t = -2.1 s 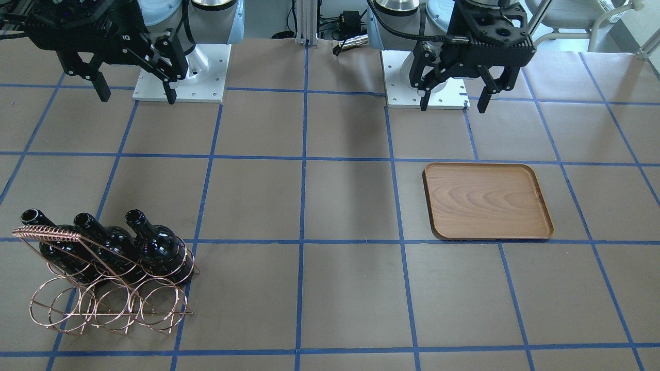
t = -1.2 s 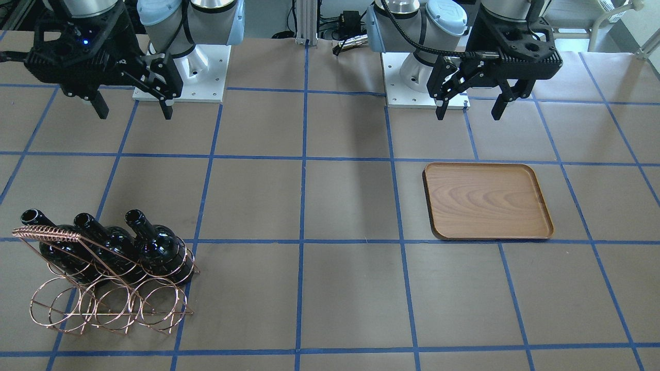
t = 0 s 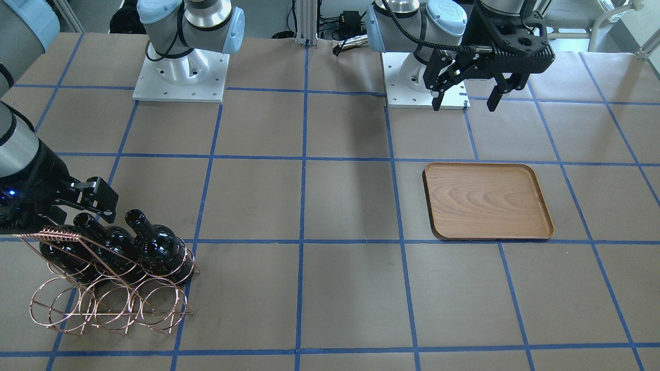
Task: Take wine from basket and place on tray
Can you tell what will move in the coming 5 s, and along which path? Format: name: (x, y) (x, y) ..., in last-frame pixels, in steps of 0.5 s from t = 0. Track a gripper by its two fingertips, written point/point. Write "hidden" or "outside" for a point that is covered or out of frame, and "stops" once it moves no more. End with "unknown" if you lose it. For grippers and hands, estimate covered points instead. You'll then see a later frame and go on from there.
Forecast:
dark wine bottle: (117, 250) (110, 243) (103, 236) (141, 212) (192, 185) (240, 164) (277, 161) (315, 158) (321, 159) stops
robot's left gripper: (487, 109)/(436, 109) (486, 110)/(436, 109) (486, 109)/(436, 109) (487, 107)/(437, 107) (490, 105)/(439, 105) (490, 104)/(440, 104) (505, 106)/(455, 104) (539, 110)/(488, 107) (549, 110)/(498, 107) (547, 110)/(495, 106) (519, 113)/(468, 106)
robot's right gripper: (108, 213)/(61, 213) (104, 220)/(72, 220) (81, 207)/(60, 207) (75, 131)/(51, 131) (159, 113)/(140, 110) (259, 131)/(243, 127) (315, 120)/(300, 116) (332, 124)/(317, 120) (334, 127)/(317, 122) (338, 127)/(295, 116) (271, 121)/(221, 116)

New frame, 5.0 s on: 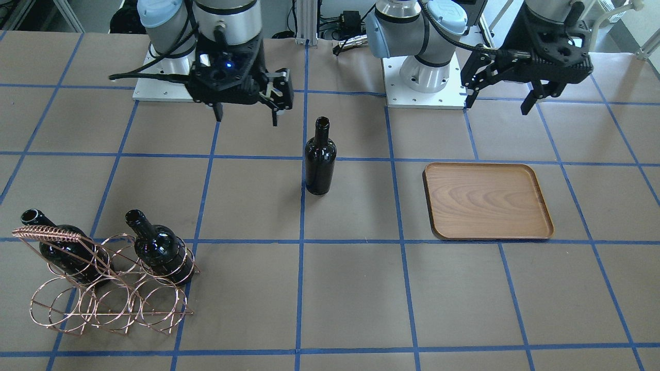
robot's left gripper: (520, 112)/(469, 106) (451, 109)/(403, 100) (390, 105)/(344, 93) (356, 122)/(314, 108) (344, 138)/(307, 125) (339, 143)/(304, 131) (335, 143)/(305, 132) (336, 141)/(307, 129) (333, 142)/(308, 132) (327, 141)/(312, 135) (333, 136)/(318, 131)
robot's right gripper: (272, 121)/(222, 116) (210, 110)/(155, 109) (204, 100)/(147, 99) (202, 99)/(144, 98) (200, 100)/(143, 98) (200, 100)/(143, 98) (199, 98)/(140, 96) (192, 97)/(133, 95) stops

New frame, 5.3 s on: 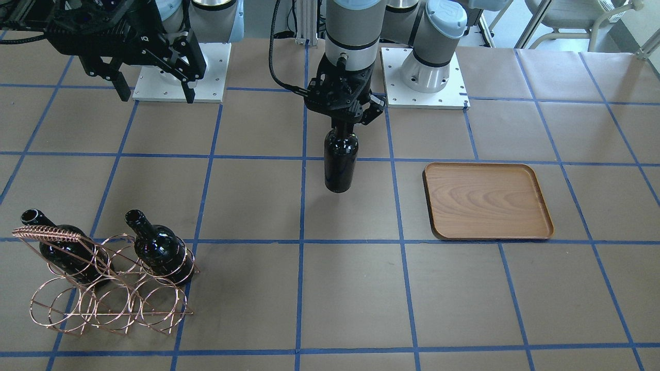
dark wine bottle: (340, 158) (402, 166) (464, 175) (500, 180) (510, 182) stops
robot's left gripper: (348, 131)/(334, 126) (406, 139)/(390, 137) (489, 148)/(471, 145) (538, 158)/(522, 154) (544, 160)/(529, 157) (544, 162)/(529, 158) (541, 161)/(527, 157) (540, 161)/(526, 157) (540, 162)/(524, 158) (551, 137)/(516, 132) (540, 109)/(496, 113)

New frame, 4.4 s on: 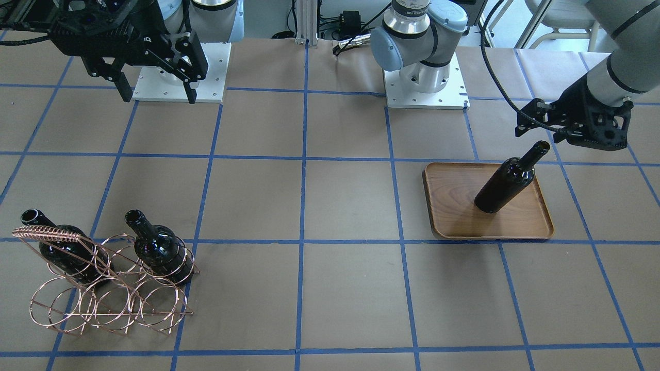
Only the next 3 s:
robot's left gripper: (549, 141)/(517, 136) (545, 110)/(502, 112) (494, 116)/(446, 121) (464, 115)/(414, 112) (463, 105)/(413, 99) stops

